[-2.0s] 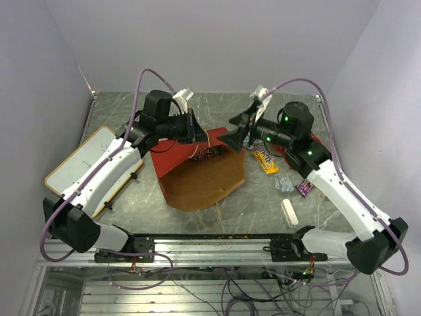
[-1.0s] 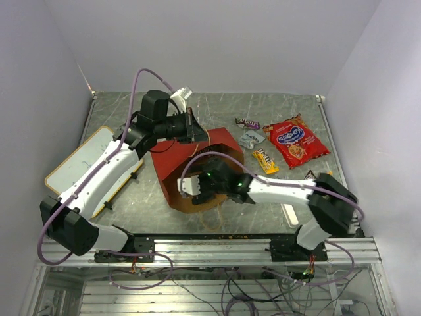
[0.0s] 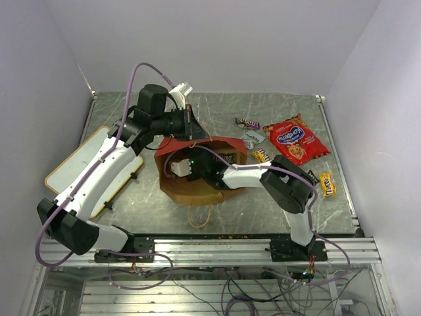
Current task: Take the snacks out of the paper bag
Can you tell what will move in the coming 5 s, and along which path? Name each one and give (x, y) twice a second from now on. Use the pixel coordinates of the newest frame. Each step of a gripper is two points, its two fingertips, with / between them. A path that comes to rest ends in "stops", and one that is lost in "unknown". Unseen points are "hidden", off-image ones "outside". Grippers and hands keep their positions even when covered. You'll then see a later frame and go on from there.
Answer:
red paper bag: (200, 170) (206, 169) (210, 168) (210, 165) (208, 160) (206, 162) (204, 166) (200, 168) (190, 174) (191, 183) (192, 186)
purple and brown candy packet: (223, 159) hidden hidden hidden hidden hidden hidden hidden (181, 175) hidden hidden
robot's left gripper: (208, 136)/(208, 136) (215, 132)/(215, 132) (220, 128)/(220, 128) (220, 134)/(220, 134) (218, 134)/(218, 134) (215, 132)/(215, 132) (213, 124)/(213, 124) (211, 127)/(211, 127) (199, 115)/(199, 115) (210, 145)/(210, 145) (219, 155)/(219, 155)
robot's right gripper: (201, 162)/(200, 146) (197, 172)/(195, 153) (209, 171)/(210, 153) (214, 170)/(213, 152) (212, 168)/(210, 154) (209, 161)/(209, 159) (204, 156)/(204, 154) (212, 165)/(211, 158) (204, 168)/(204, 153) (204, 183)/(199, 165) (197, 183)/(188, 167)

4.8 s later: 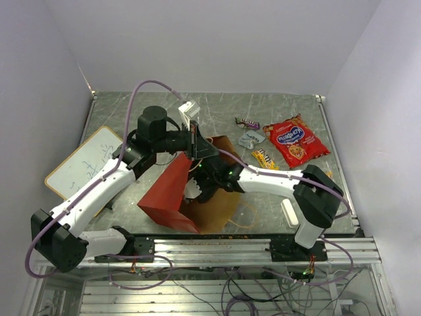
red paper bag: (192, 188) (191, 182) (187, 175) (184, 169) (189, 161) (203, 149) (184, 156) stops
purple and brown candy packet: hidden hidden hidden (212, 158) (227, 140) (269, 96) (258, 151) (254, 172) stops
robot's left gripper: (219, 152)/(219, 152) (218, 155)/(218, 155) (210, 148)/(210, 148) (204, 141)/(204, 141) (205, 124)/(205, 124) (191, 110)/(191, 110) (166, 141)/(170, 139) (148, 145)/(167, 137) (123, 149)/(147, 138) (103, 134)/(129, 124) (93, 107)/(116, 99)
robot's right gripper: (202, 186)/(192, 169) (193, 178)/(188, 167) (193, 162)/(192, 160) (203, 168)/(203, 166) (228, 146)/(229, 144) (277, 97)/(280, 97) (258, 139)/(260, 139) (251, 167)/(261, 167) (247, 163)/(272, 162) (264, 136)/(292, 137) (310, 111)/(333, 117)

